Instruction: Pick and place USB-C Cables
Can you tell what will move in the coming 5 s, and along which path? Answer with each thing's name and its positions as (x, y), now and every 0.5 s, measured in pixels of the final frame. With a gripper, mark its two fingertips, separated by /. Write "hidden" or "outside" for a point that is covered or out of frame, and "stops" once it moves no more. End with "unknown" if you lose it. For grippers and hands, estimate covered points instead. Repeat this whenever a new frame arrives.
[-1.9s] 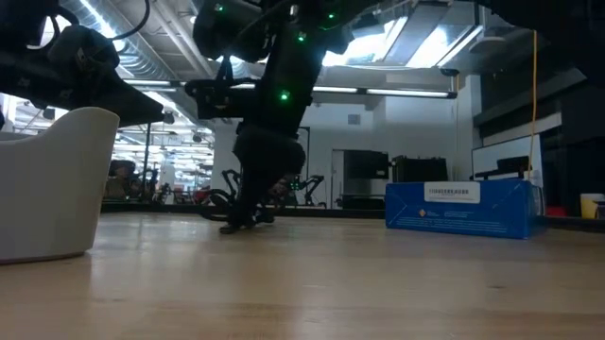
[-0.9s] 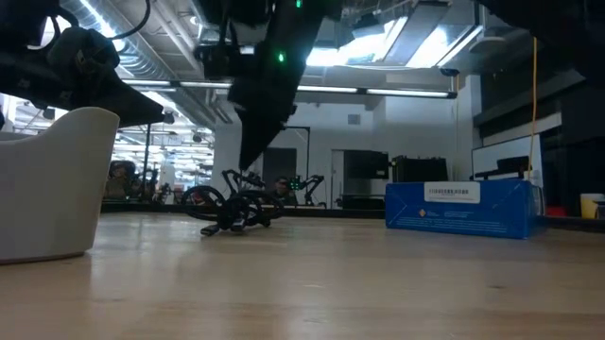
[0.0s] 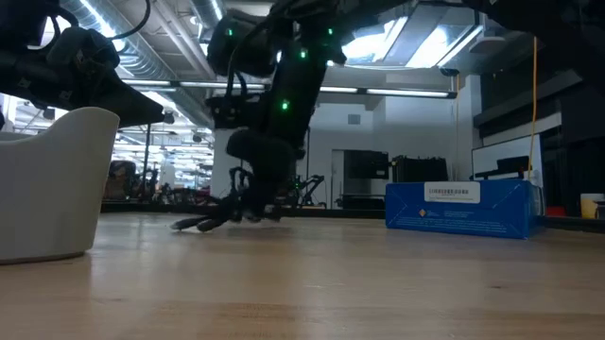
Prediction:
black coiled USB-C cable: (228, 208) (170, 28) (61, 19) (24, 42) hidden hidden hidden hidden hidden hidden hidden
robot's right gripper: (255, 196)/(256, 196) (200, 58)/(200, 58) outside outside outside outside outside outside (441, 36)/(440, 40) outside (538, 2)/(518, 17)

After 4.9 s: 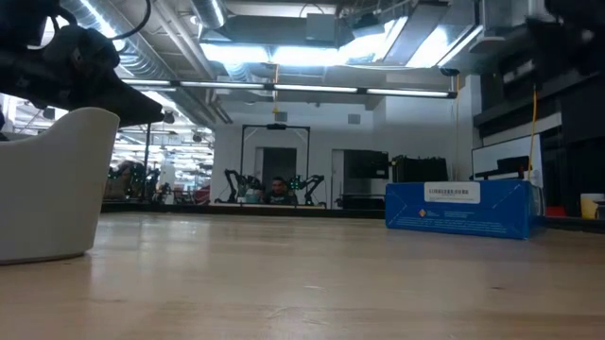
robot's left gripper: (163, 115)/(161, 109) (163, 115)/(161, 109) (160, 113)/(156, 106) (154, 108)/(149, 101) (155, 90)/(149, 84) stops
robot's right gripper: outside (537, 60)/(519, 71) (545, 48)/(527, 58) stops

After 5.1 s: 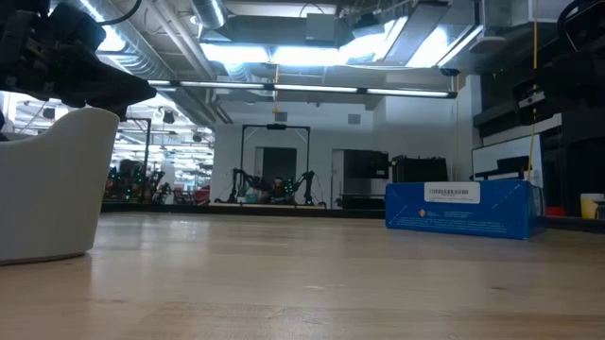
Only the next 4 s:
robot's right gripper: (543, 45)/(526, 55) (524, 46)/(509, 56) (497, 62)/(486, 70) stops

